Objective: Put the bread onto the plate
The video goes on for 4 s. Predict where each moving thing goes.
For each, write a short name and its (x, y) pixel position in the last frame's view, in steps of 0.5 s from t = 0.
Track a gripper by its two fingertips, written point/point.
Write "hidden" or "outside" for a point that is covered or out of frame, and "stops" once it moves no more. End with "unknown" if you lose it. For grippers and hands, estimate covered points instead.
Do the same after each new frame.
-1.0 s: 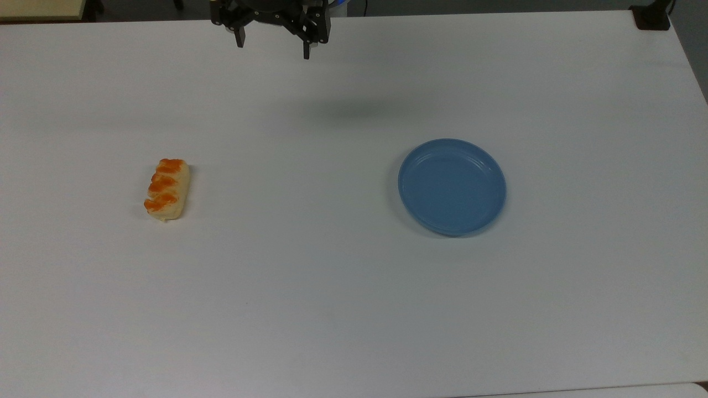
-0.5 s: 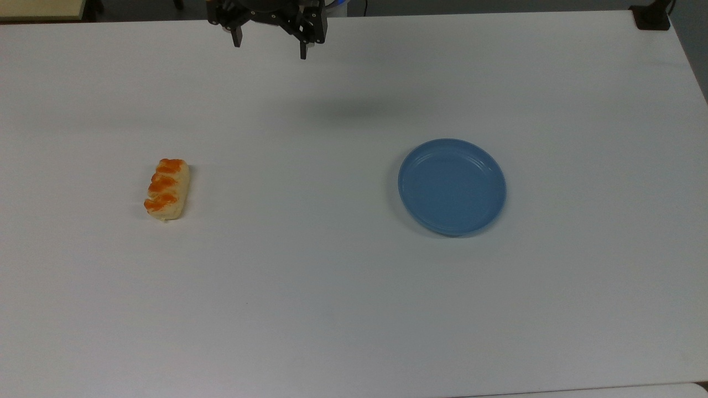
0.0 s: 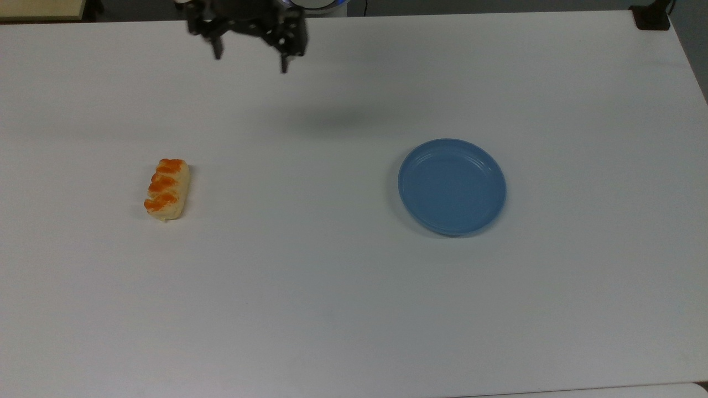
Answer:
golden bread roll: (167, 189) (167, 189) (167, 189) (179, 189) (297, 187) (424, 174) (462, 181) stops
gripper: (221, 56)/(280, 67) (130, 124)/(182, 139) (150, 184)/(197, 197) (159, 195)/(187, 202) (279, 189)/(306, 194) (414, 173)/(446, 177) (441, 175)/(484, 180) (386, 120)/(441, 128) (233, 47)/(293, 55)

